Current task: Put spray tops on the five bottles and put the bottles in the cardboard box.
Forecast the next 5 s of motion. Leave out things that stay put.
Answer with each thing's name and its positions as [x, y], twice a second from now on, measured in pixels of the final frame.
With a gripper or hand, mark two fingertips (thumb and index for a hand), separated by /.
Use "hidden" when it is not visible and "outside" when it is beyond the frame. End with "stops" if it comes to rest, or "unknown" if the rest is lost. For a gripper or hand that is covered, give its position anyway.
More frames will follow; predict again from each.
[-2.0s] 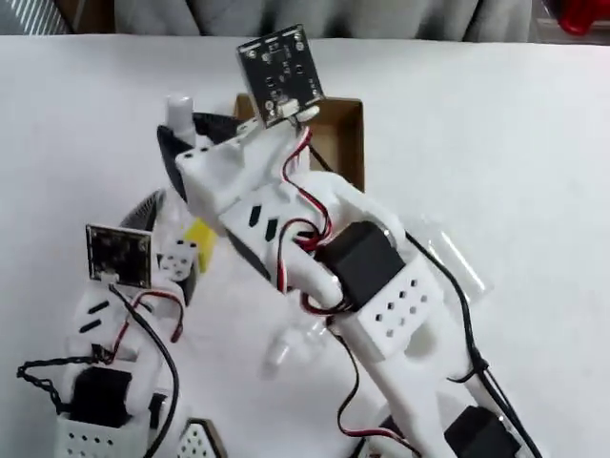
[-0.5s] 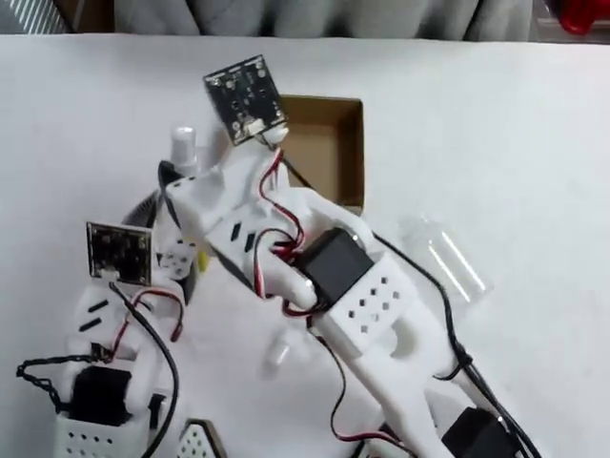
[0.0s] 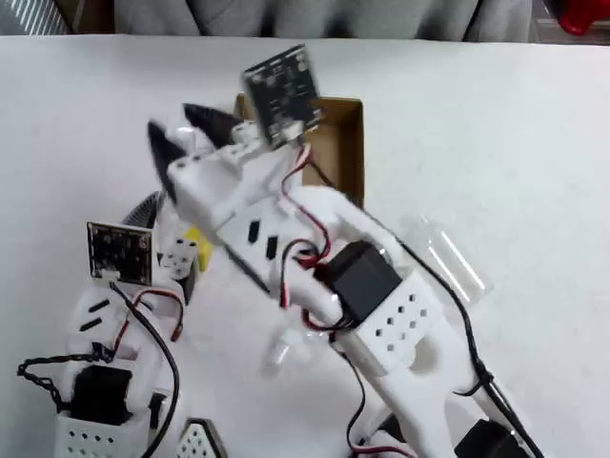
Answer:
clear plastic bottle: [176, 213] [177, 212] [177, 212] [177, 210] [177, 201] [181, 182] [184, 163] [197, 167] [209, 175] [208, 180] [207, 185]
white spray top: [185, 152] hidden hidden [180, 158] [175, 145] [181, 122] [186, 99] [193, 102] [199, 112] [193, 123] [186, 134]
left gripper: [160, 191]/[211, 198] [162, 191]/[212, 197] [164, 190]/[213, 197] [162, 187]/[212, 194] [161, 175]/[210, 180] [165, 157]/[214, 161] [170, 139]/[218, 143] [180, 143]/[231, 146] [188, 151]/[242, 154] [184, 157]/[240, 159] [181, 164]/[239, 163]
right gripper: [151, 120]/[184, 105] [155, 120]/[177, 112] [162, 111]/[174, 110] [189, 81]/[200, 80] [238, 101]/[249, 99] [222, 170]/[232, 167] [206, 239]/[214, 234] [200, 254]/[208, 247] [198, 255]/[207, 246] [205, 250]/[214, 242] [212, 244]/[221, 237]

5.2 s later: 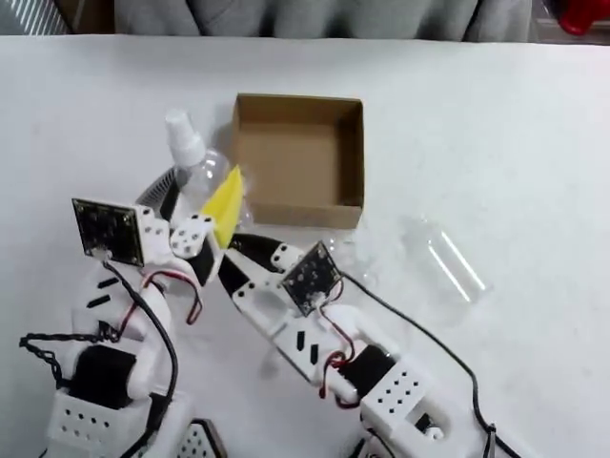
clear plastic bottle: [207, 187] [223, 154] [239, 121] [255, 88] [250, 87] [248, 95] [250, 99] [252, 100] [254, 108] [254, 114] [254, 114]
white spray top: [184, 138] [207, 105] [229, 71] [252, 37] [244, 39] [240, 48] [242, 53] [246, 53] [251, 61] [254, 66] [255, 67]
left gripper: [179, 166]/[238, 165] [199, 136]/[254, 135] [219, 106]/[269, 106] [238, 75]/[284, 76] [233, 75]/[274, 75] [231, 81]/[269, 81] [234, 83]/[270, 84] [236, 84]/[272, 85] [237, 90]/[280, 94] [236, 94]/[286, 99] [234, 95]/[285, 101]
right gripper: [214, 242]/[224, 236] [242, 224]/[251, 219] [270, 206]/[278, 203] [297, 188]/[305, 186] [295, 189]/[302, 187] stops
human hand: outside outside outside outside outside [168, 449]/[164, 429] [167, 445]/[164, 425] [170, 453]/[169, 437] [170, 453]/[165, 445] [169, 450]/[161, 447] [162, 454]/[154, 452]

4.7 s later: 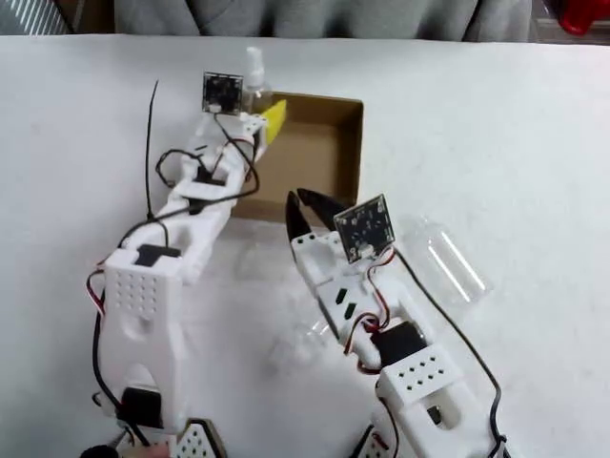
left gripper: [236, 94]/[286, 99] [233, 96]/[284, 102] [222, 100]/[278, 106] [207, 131]/[269, 139] [184, 197]/[250, 207] [149, 260]/[218, 268] [113, 281]/[183, 284] [95, 266]/[158, 268] [107, 210]/[162, 213] [161, 158]/[207, 167] [169, 149]/[208, 163]
human hand: [169, 450]/[161, 447] [157, 456]/[149, 455] outside outside outside outside outside outside outside outside outside

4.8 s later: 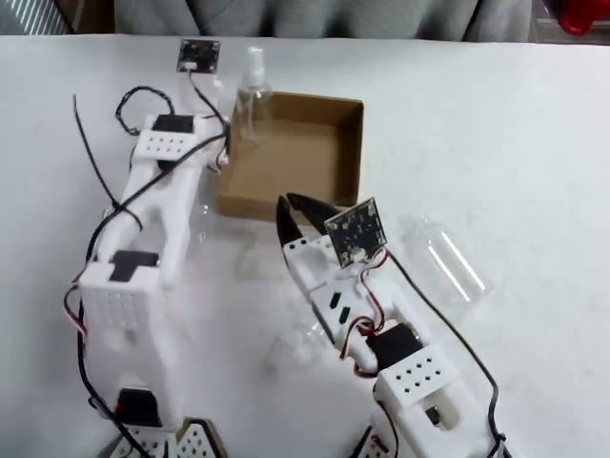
clear plastic bottle: [196, 198] [184, 215] [172, 233] [169, 237] [169, 239] [165, 245] [157, 250] [148, 256] [143, 258] stops
white spray top: hidden hidden [141, 248] [141, 248] [135, 257] [122, 273] [114, 281] [105, 289] [99, 294] [98, 294] [93, 294]
left gripper: [186, 146]/[227, 158] [144, 155]/[181, 171] [102, 163]/[135, 184] [107, 164]/[140, 186] [144, 173]/[178, 197] [151, 189]/[185, 215] [120, 198]/[153, 225] [89, 207]/[120, 235] [67, 212]/[98, 239] [80, 202]/[105, 239] [116, 227]/[131, 281]

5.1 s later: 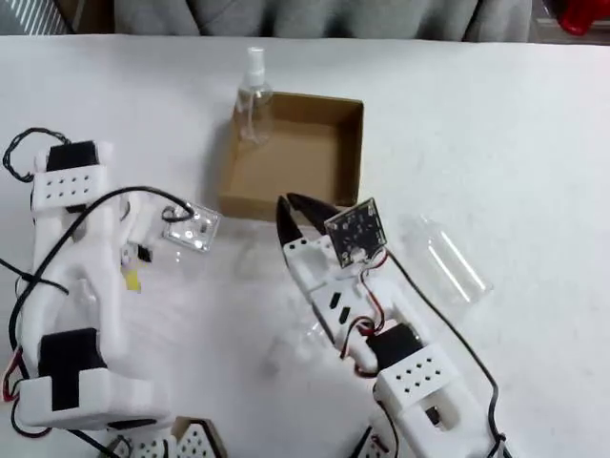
clear plastic bottle: [143, 257] [143, 257] [143, 255] [143, 252] [144, 249] [146, 245] [153, 242] stops
left gripper: [124, 234]/[136, 292] [141, 215]/[153, 268] [158, 213]/[168, 263] [162, 215]/[171, 264] [166, 218]/[175, 265] [167, 217]/[179, 260] [153, 209]/[187, 238] [145, 212]/[182, 229] [138, 214]/[177, 221] [131, 217]/[173, 214] [128, 222]/[178, 216]

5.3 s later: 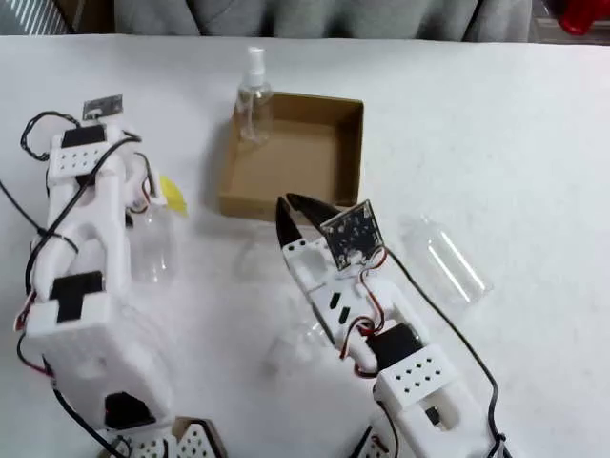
clear plastic bottle: [152, 239] [154, 239] [150, 235] [13, 229] hidden hidden hidden hidden hidden hidden hidden
left gripper: [128, 225]/[187, 217] [132, 223]/[177, 219] [131, 219]/[172, 214] [0, 220]/[25, 201] outside outside outside outside outside outside outside
right gripper: [280, 196]/[288, 194] [280, 196]/[288, 194] [280, 196]/[288, 194] [252, 223]/[258, 219] [201, 260]/[207, 254] [156, 292]/[161, 284] [133, 301]/[139, 292] [111, 309]/[116, 301] [110, 303]/[115, 296] [105, 312]/[110, 304] [111, 310]/[116, 301]

